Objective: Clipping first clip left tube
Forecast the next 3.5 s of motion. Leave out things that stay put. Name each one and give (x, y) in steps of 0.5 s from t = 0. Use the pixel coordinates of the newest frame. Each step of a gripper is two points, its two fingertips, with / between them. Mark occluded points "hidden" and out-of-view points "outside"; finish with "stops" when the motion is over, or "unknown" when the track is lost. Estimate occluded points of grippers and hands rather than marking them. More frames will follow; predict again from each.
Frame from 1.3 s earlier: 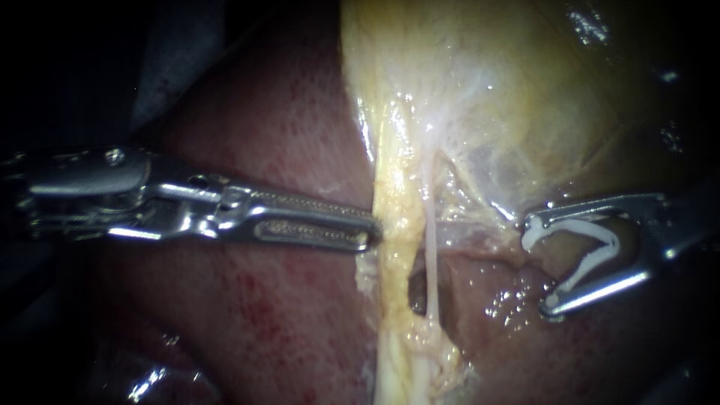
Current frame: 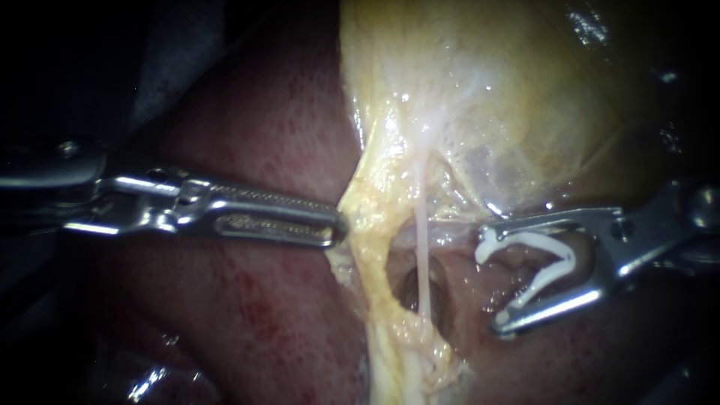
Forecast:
white surgical clip: (531, 271) (485, 289) (455, 301) (432, 309) (406, 325) (395, 323) (384, 320) (381, 321)
left gripper: (344, 220)/(341, 236) (351, 240)/(348, 256) (358, 251)/(354, 268) stops
right gripper: (481, 228)/(494, 331) (437, 250)/(447, 348) (410, 265)/(419, 356) (394, 271)/(398, 360) (377, 288)/(369, 372) (366, 298)/(357, 355) (354, 309)/(346, 339) (351, 315)/(343, 334)

